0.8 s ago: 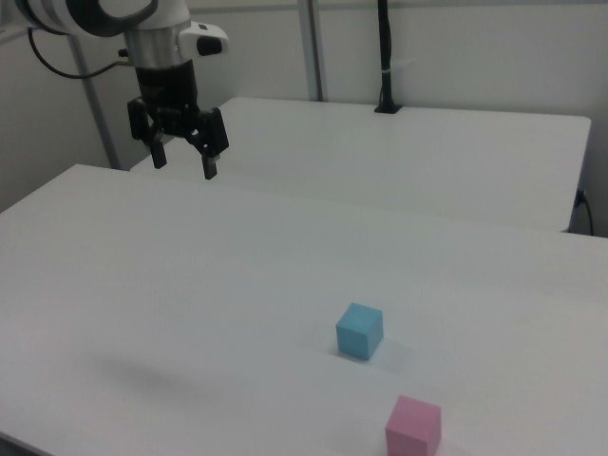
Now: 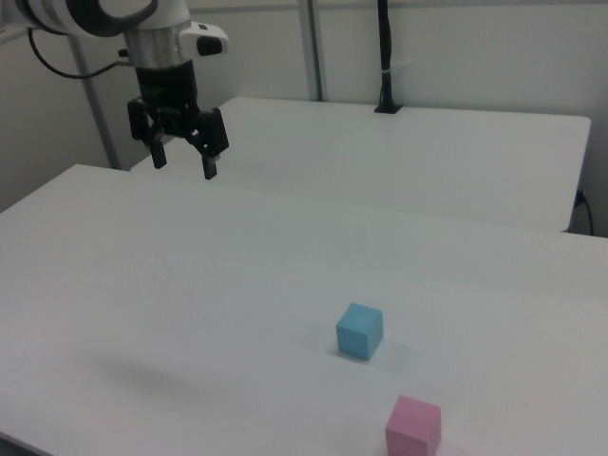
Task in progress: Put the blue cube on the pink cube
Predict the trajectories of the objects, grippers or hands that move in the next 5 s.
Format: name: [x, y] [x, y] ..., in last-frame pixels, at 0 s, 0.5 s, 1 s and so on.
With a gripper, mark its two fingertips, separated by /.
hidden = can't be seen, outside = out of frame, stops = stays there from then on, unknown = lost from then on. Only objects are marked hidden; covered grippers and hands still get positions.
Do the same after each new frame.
blue cube: [360, 331] [360, 331] [360, 331] [360, 331] [360, 331] [360, 331] [360, 331] [369, 330] [380, 329] [391, 343] [400, 368]
gripper: [209, 177]/[163, 167] [209, 177]/[163, 167] [224, 182]/[177, 171] [300, 193]/[246, 188] [359, 249]/[311, 242] [386, 308]/[339, 301] [384, 339]/[338, 330] [376, 339]/[348, 333] [388, 331]/[358, 324] [411, 371]/[373, 363] [428, 411]/[389, 402]

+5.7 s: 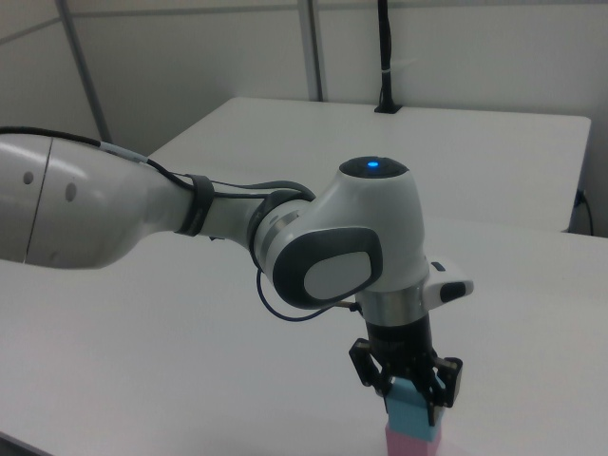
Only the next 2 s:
gripper: [432, 421]/[394, 411] [441, 416]/[398, 404] [451, 410]/[391, 393] [390, 352]/[342, 329] [294, 256]/[262, 236]

